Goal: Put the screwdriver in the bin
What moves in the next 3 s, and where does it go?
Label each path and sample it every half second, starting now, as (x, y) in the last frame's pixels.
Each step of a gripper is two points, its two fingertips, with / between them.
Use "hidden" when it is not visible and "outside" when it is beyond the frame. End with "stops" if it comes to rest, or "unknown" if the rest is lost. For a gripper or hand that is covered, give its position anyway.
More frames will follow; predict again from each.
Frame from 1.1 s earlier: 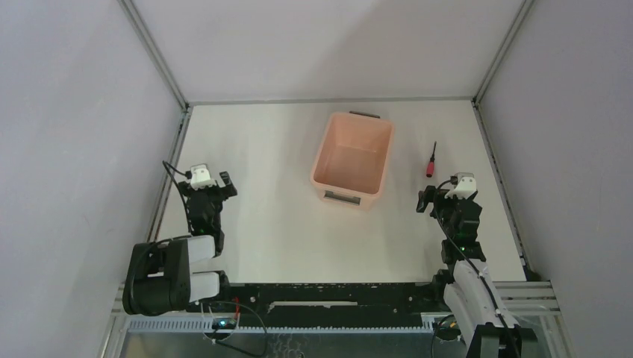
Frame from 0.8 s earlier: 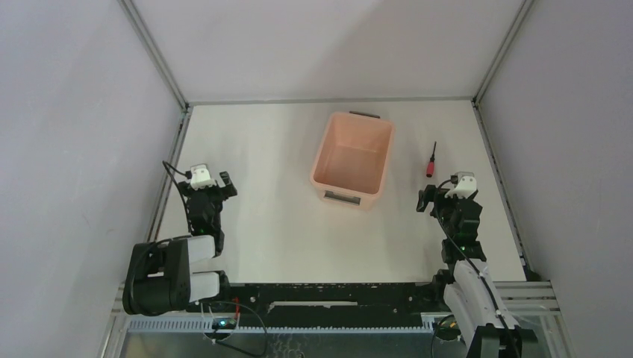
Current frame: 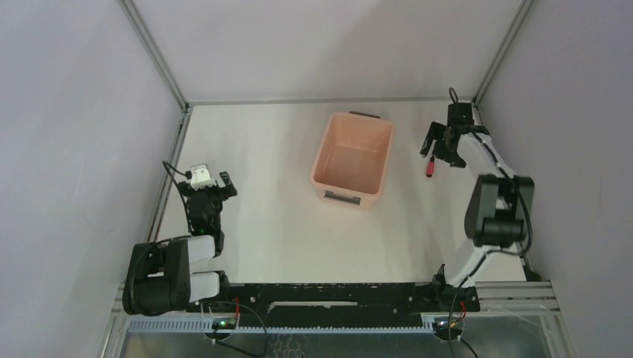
red-handled screwdriver: (431, 161) (437, 155) (410, 138) (363, 139) (351, 174) stops
right gripper: (422, 155)/(452, 165) (429, 157)/(445, 162) (406, 142)/(414, 144) (359, 145)/(369, 144) (343, 173)/(359, 172) (360, 162)/(388, 165) (436, 153)/(462, 164)

